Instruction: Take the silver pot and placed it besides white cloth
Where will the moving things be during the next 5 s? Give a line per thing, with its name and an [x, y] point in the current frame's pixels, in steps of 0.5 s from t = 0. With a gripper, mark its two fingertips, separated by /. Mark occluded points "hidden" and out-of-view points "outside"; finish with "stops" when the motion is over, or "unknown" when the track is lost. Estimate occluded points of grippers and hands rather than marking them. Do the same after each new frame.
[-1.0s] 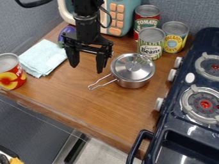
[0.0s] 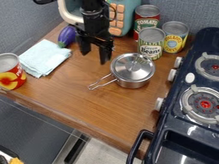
silver pot with lid: [130, 71] [130, 71] [130, 71] [130, 71] [128, 69] [125, 67] [120, 62] [112, 52] [94, 46] [83, 45] [81, 52]
black robot gripper: [85, 54]/[103, 64] [93, 62]/[108, 73] [98, 71]/[112, 85] [95, 77]/[108, 89] [97, 81]/[107, 89] [97, 81]/[105, 87] [93, 78]/[102, 83] [86, 71]/[96, 76] [76, 69]/[89, 70] [71, 69]/[85, 68] [71, 74]/[84, 72]

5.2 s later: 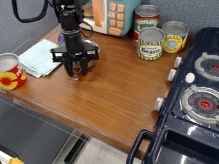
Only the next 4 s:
black robot gripper: [71, 76]/[84, 74] [70, 75]/[84, 74] [66, 73]/[87, 73] [65, 72]/[90, 72] [69, 68]/[94, 70] [73, 62]/[97, 68] [76, 59]/[99, 66] stops

